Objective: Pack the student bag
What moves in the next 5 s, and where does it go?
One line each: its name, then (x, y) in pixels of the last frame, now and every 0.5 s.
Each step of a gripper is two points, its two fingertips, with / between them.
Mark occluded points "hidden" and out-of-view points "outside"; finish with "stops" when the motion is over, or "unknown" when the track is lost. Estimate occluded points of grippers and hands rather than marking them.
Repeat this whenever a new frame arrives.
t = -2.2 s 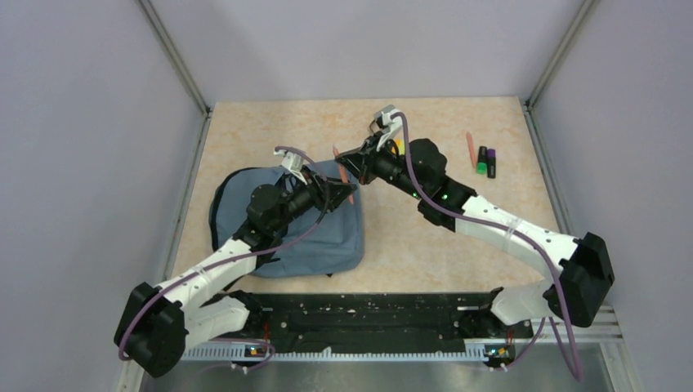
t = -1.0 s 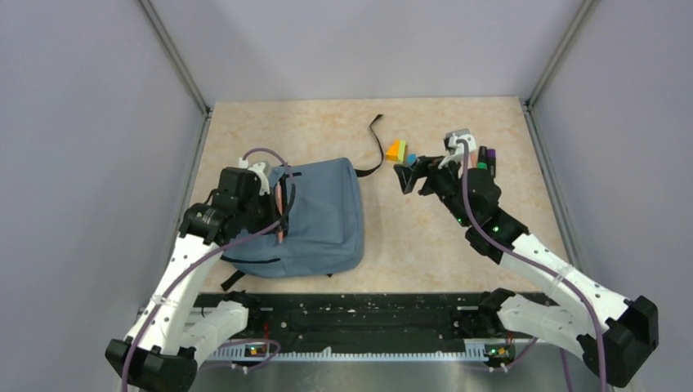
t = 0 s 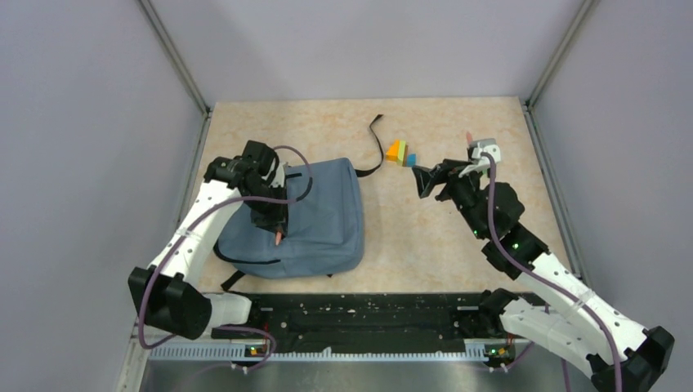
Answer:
orange pen: (471, 151) (471, 151) (471, 151) (471, 151) (471, 151) (471, 151) (471, 154) (465, 161) (449, 170) (394, 183) (364, 189)
robot's left gripper: (283, 233)/(284, 233) (286, 218)/(287, 219) (272, 204)/(290, 206) (271, 185)/(296, 187) (260, 192)/(286, 192) (259, 192)/(285, 191) (259, 192)/(285, 192) (260, 189)/(286, 190) (291, 166)/(312, 168) (343, 189)/(356, 199) (352, 189)/(361, 201)
robot's right gripper: (416, 165)/(444, 159) (416, 167)/(444, 161) (414, 168)/(442, 161) (425, 157)/(457, 154) (455, 142)/(476, 144) (465, 143)/(475, 143) (470, 143)/(471, 143) (462, 159)/(462, 159) (454, 157)/(455, 157) (385, 167)/(386, 167) (363, 175)/(363, 174)

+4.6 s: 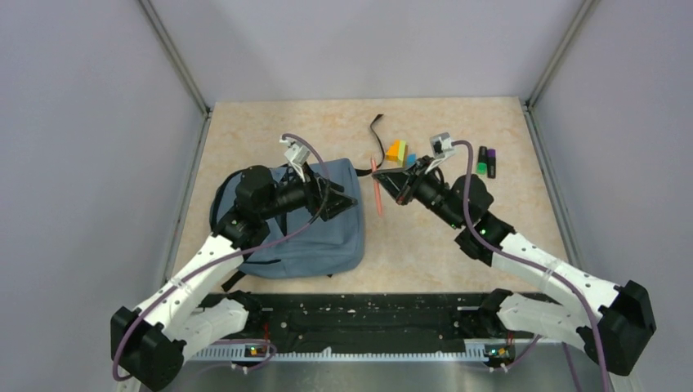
orange pen: (377, 186) (360, 189) (353, 190) (346, 191) (293, 195) (282, 219) (277, 228) (280, 216) (282, 209) stops
robot's left gripper: (345, 189)/(357, 200) (354, 191)/(362, 202) (362, 202)/(363, 203) (353, 200)/(353, 200) (297, 203)/(299, 203) (277, 240)/(278, 239) (279, 240)/(281, 240) (284, 214)/(285, 214) (275, 202)/(291, 203) (272, 194)/(291, 194) (274, 230)/(284, 229)
robot's right gripper: (375, 171)/(376, 171) (360, 175)/(360, 175) (352, 179)/(353, 178) (351, 186)/(372, 175) (405, 164)/(434, 160) (415, 167)/(444, 163) (419, 167)/(448, 162) (420, 168)/(449, 163) (419, 171)/(447, 165) (415, 172)/(443, 167) (412, 173)/(440, 168)

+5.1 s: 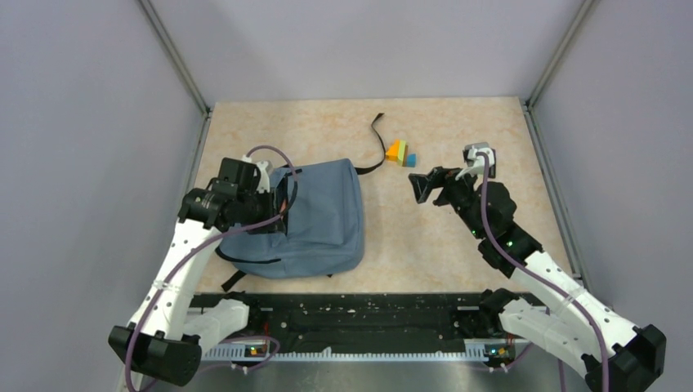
black highlighter with green cap: hidden hidden hidden hidden (482, 159) (482, 159) (480, 158) (478, 158) (478, 157) (476, 156) (458, 176)
robot's left gripper: (275, 231)/(284, 230) (278, 226)/(280, 226) (283, 216)/(283, 215) (263, 191)/(290, 190) (259, 198)/(286, 195) (256, 195)/(283, 193) stops
robot's right gripper: (412, 173)/(440, 168) (414, 172)/(441, 167) (414, 172)/(441, 167) (430, 166)/(461, 166) (466, 152)/(488, 156) (477, 162)/(494, 165) (478, 162)/(490, 164) (472, 158)/(486, 159) (472, 162)/(484, 163) (472, 161)/(479, 161) (453, 178)/(460, 179)

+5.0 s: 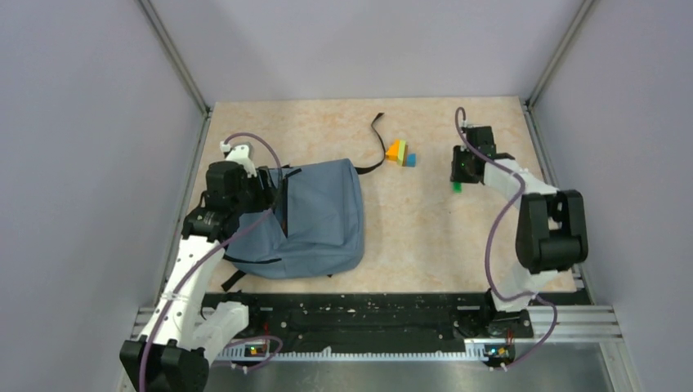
black highlighter with green cap: (458, 177) (389, 182) (342, 202) (299, 219) (289, 216) (288, 216) (284, 216) (276, 211) (277, 211) (279, 212) (281, 216)
robot's left gripper: (260, 195)/(279, 193) (258, 193)/(275, 191) (265, 204)/(278, 202) (259, 200)/(272, 198) (279, 201)/(292, 197) (287, 200)/(291, 198) (283, 200)/(284, 199) (271, 190)/(272, 190) stops
robot's right gripper: (452, 178)/(460, 179) (387, 183)/(394, 181) (306, 217)/(312, 214) (296, 221)/(302, 218) (286, 216)/(292, 212) (288, 218)/(294, 214) (291, 226)/(307, 214) (350, 203)/(371, 192) (371, 200)/(392, 189) (376, 203)/(397, 192) (377, 204)/(399, 193)

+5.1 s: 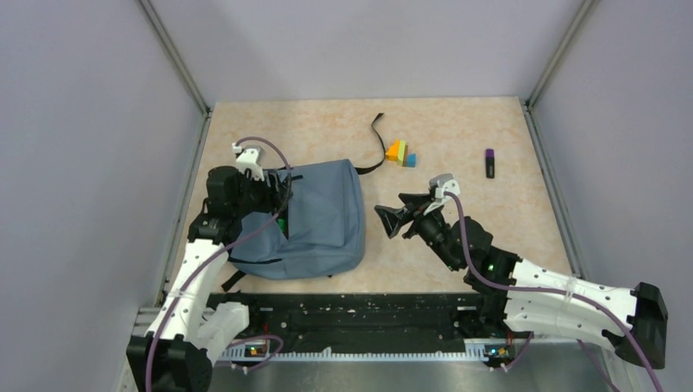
black highlighter with purple cap: (491, 164) (491, 164) hidden (491, 164) (491, 164) (486, 165) (453, 170) (383, 177) (360, 180) (356, 184) (342, 180)
robot's left gripper: (273, 191)/(291, 193) (252, 196)/(276, 194) (244, 191)/(270, 189) (245, 195)/(271, 193) (245, 196)/(271, 193) (246, 196)/(272, 193) (252, 192)/(273, 192) (316, 186)/(331, 187) (337, 177)/(350, 175) (352, 173)/(358, 172) (352, 171)/(354, 171)
robot's right gripper: (377, 204)/(399, 193) (388, 190)/(419, 183) (450, 174)/(481, 179) (472, 168)/(502, 170) (485, 167)/(504, 169) (485, 163)/(490, 163) (451, 171)/(457, 172) (378, 174)/(383, 172) (355, 180)/(360, 177) (351, 187)/(355, 183) (352, 192)/(374, 175)

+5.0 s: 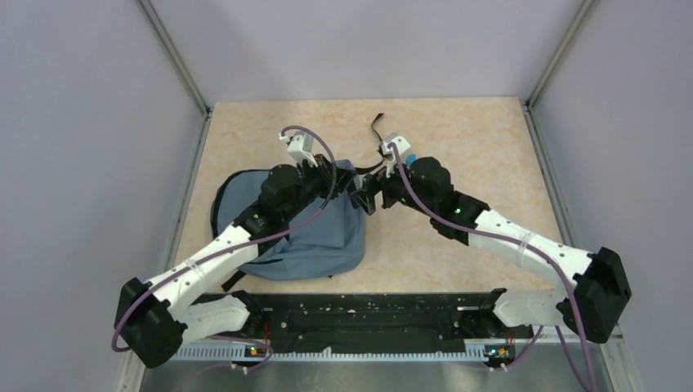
black highlighter with purple cap: (342, 180) (282, 198) (278, 206) (279, 207) hidden hidden hidden hidden hidden hidden hidden
robot's left gripper: (351, 171)/(354, 171) (281, 185)/(285, 186) (273, 195)/(276, 194) (278, 191)/(282, 190) (275, 195)/(286, 194) (260, 197)/(279, 195) (258, 174)/(277, 166) (270, 175)/(284, 166) (278, 174)/(286, 168) (283, 170)/(283, 170) (279, 167)/(279, 167)
robot's right gripper: (352, 192)/(375, 175) (385, 184)/(410, 171) (387, 184)/(412, 171) (388, 184)/(413, 170) (388, 185)/(412, 171) (382, 187)/(405, 172) (327, 180)/(339, 164) (301, 184)/(310, 172) (294, 180)/(297, 176) (282, 190)/(282, 190) (282, 227)/(282, 226)

